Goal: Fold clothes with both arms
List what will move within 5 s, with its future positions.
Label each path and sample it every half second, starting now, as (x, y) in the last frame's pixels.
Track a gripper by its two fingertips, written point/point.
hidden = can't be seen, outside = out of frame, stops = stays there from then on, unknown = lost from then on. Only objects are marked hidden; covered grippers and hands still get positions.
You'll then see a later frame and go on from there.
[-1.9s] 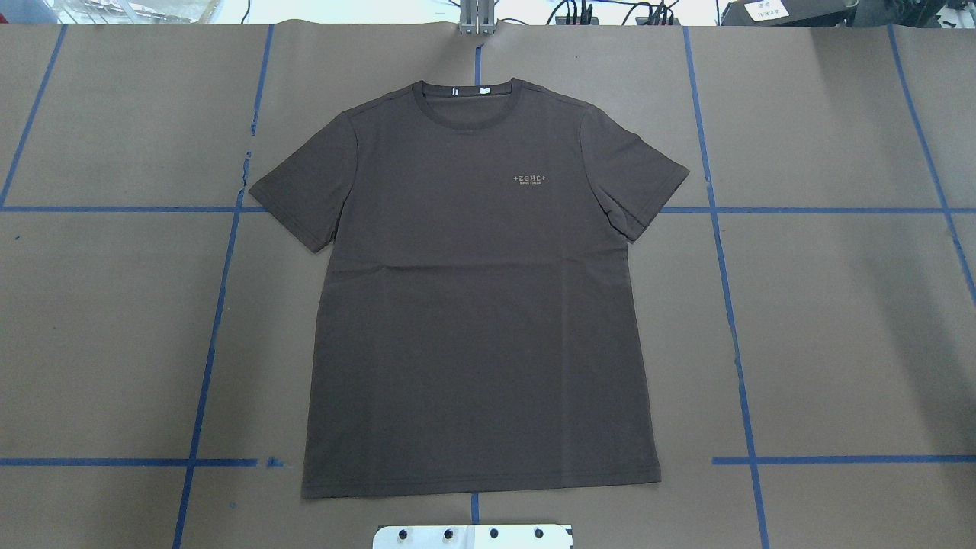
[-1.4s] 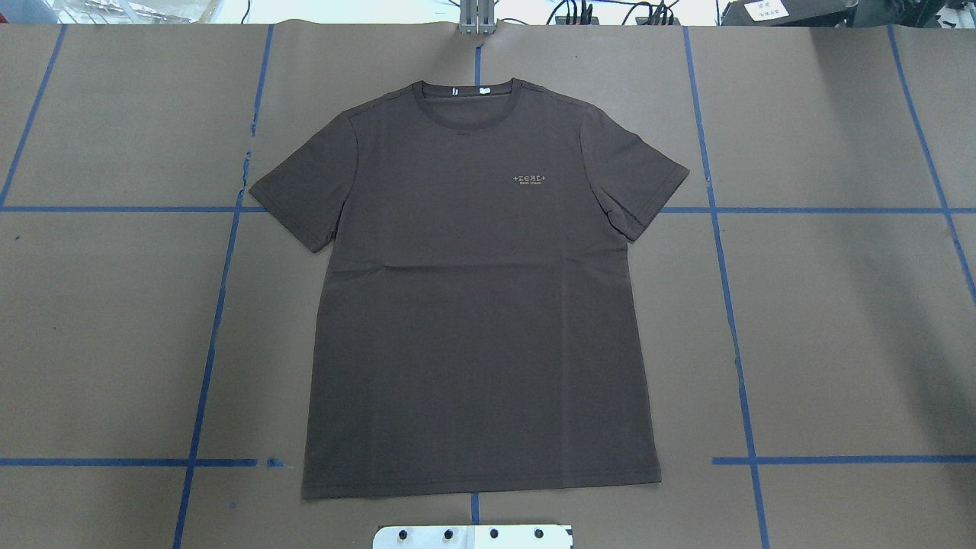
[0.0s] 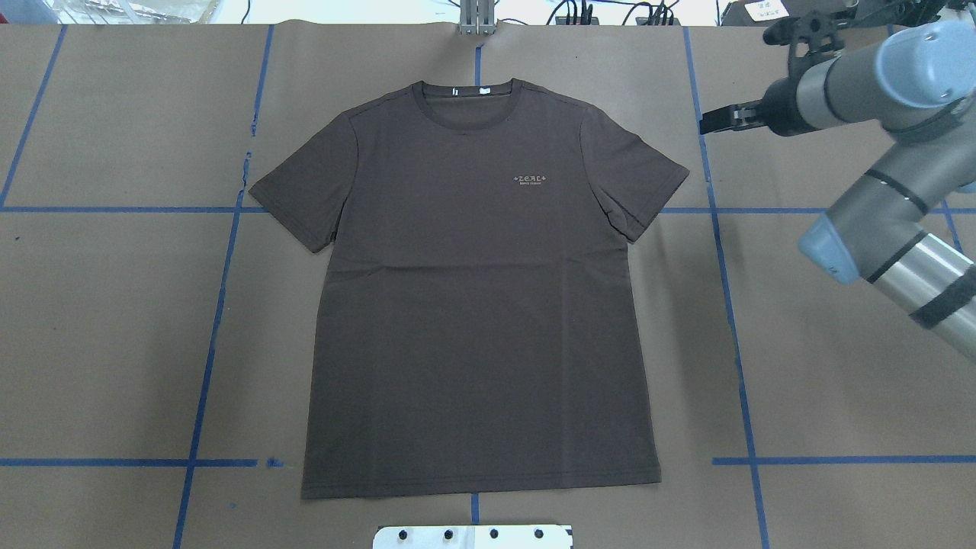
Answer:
robot's right gripper: (706, 128)/(756, 121) (665, 150)/(705, 146) (666, 163)/(701, 160) (664, 168)/(699, 165) (664, 172)/(697, 168) (665, 174)/(693, 171) (670, 169)/(672, 169) (633, 148)/(634, 148) (563, 150)/(565, 150) (548, 153)/(555, 153) (546, 120)/(593, 118)

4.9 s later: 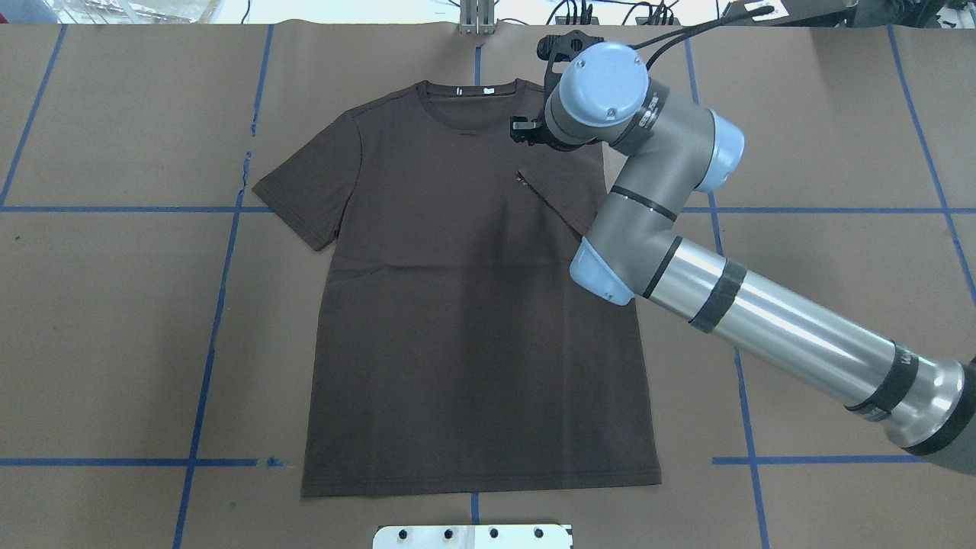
robot's left gripper: outside (3, 79)/(53, 97) (151, 122)/(187, 122) (214, 153)/(237, 150) (238, 163)/(260, 160) (248, 177)/(270, 174) (252, 186)/(273, 184) (253, 189)/(272, 187) (264, 184)/(264, 184) (285, 170)/(286, 170) (346, 163)/(347, 163)
robot's right gripper: (541, 125)/(585, 124) (619, 93)/(676, 87) (657, 97)/(713, 87) (661, 99)/(717, 88) (663, 99)/(719, 89) (665, 101)/(721, 91) (667, 104)/(724, 93) stops

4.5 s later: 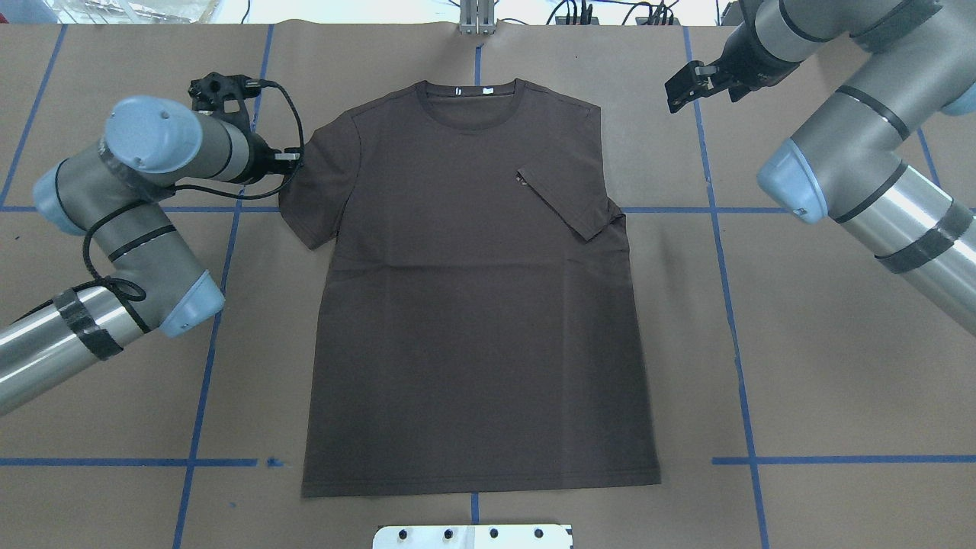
robot's left gripper: (288, 169)/(289, 169) (350, 163)/(351, 163) (381, 170)/(382, 170) (378, 173)/(403, 170) (357, 180)/(413, 176) (351, 244)/(408, 244) (332, 358)/(389, 355) (309, 475)/(356, 468) (301, 504)/(340, 497) stops
robot's right gripper: (672, 107)/(728, 97) (671, 106)/(728, 96) (670, 105)/(726, 95) (669, 106)/(726, 96) (645, 150)/(702, 146) (597, 274)/(657, 278) (596, 399)/(659, 406) (596, 451)/(656, 457) stops

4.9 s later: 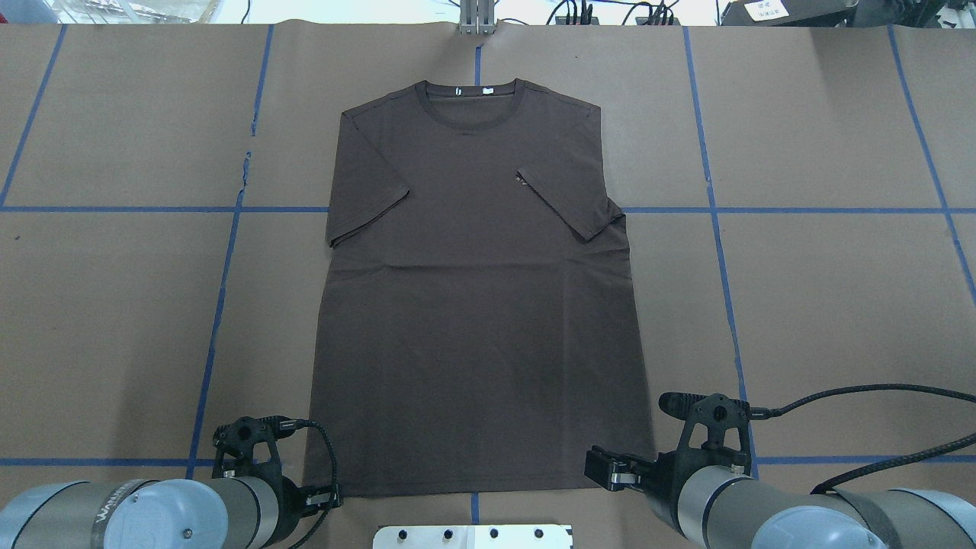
robot's left gripper: (299, 501)/(335, 494) (300, 496)/(334, 489) (301, 491)/(333, 486) (302, 491)/(331, 485) (317, 486)/(318, 486) stops
robot's right gripper: (595, 454)/(656, 460) (595, 453)/(657, 459) (595, 453)/(656, 459) (595, 453)/(657, 458) (595, 452)/(657, 458) (610, 446)/(660, 453) (622, 453)/(656, 458) (629, 467)/(664, 472) (639, 472)/(674, 476) (648, 472)/(653, 473) (656, 474)/(658, 474)

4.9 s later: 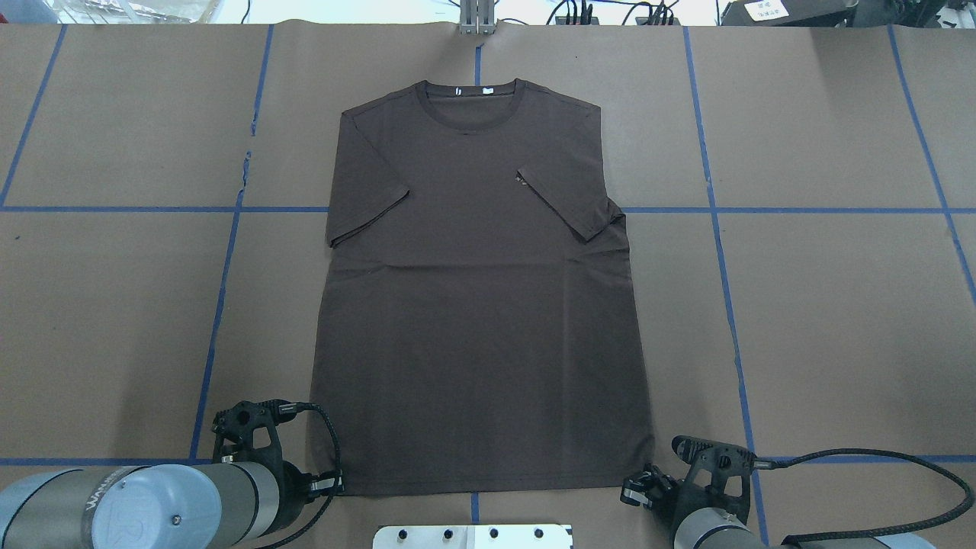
dark brown T-shirt: (477, 296) (480, 364) (474, 333) (467, 291) (466, 275) (472, 272) (473, 269) stops
robot's left gripper: (325, 485)/(325, 485) (260, 528)/(260, 528) (258, 447)/(258, 446) (268, 286)/(268, 286) (288, 206)/(288, 206) (320, 187)/(320, 187) (323, 188)/(323, 188) (322, 189)/(323, 189) (318, 187)/(330, 187) (284, 198)/(339, 202) (272, 290)/(328, 291)
robot's right gripper: (653, 472)/(655, 472) (708, 502)/(710, 502) (692, 436)/(694, 436) (638, 287)/(640, 288) (626, 195)/(628, 195) (604, 167)/(605, 168) (605, 170)/(606, 170) (609, 171)/(610, 172) (606, 169)/(618, 171) (600, 158)/(651, 155) (604, 161)/(657, 156)

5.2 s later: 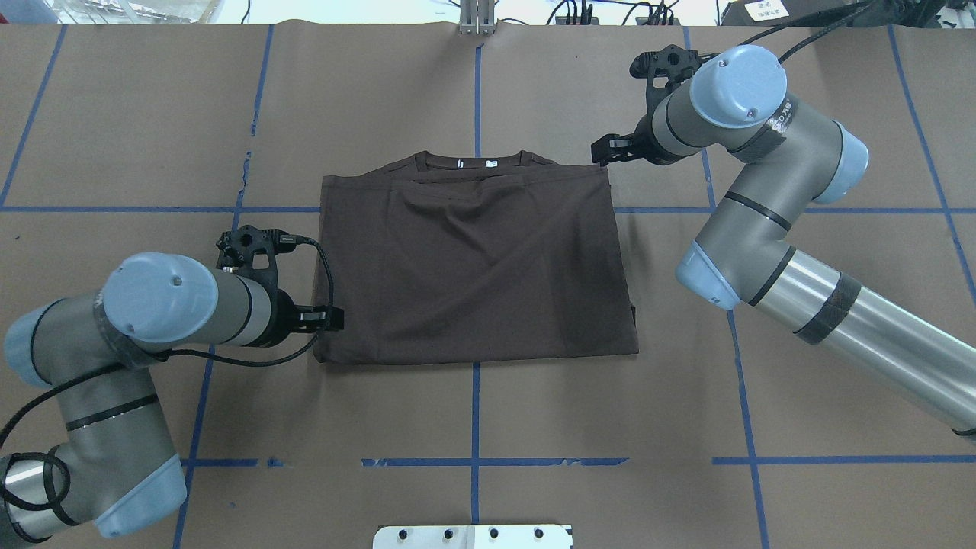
dark brown T-shirt: (474, 262) (474, 262) (474, 262) (462, 254) (431, 233) (396, 202) (388, 190) stops
robot's left gripper: (285, 322)/(337, 321) (318, 356)/(339, 355) (330, 358)/(331, 358) (309, 316)/(310, 316) (257, 210)/(259, 211) (260, 112)/(261, 112) (262, 81)/(273, 82) (240, 87)/(284, 95) (229, 93)/(279, 102) stops
robot's right gripper: (603, 160)/(656, 156) (603, 160)/(656, 156) (603, 160)/(656, 156) (603, 159)/(656, 155) (603, 159)/(656, 155) (601, 157)/(655, 153) (594, 159)/(648, 156) (516, 164)/(569, 172) (484, 173)/(514, 179) (484, 184)/(510, 189) (486, 194)/(509, 198)

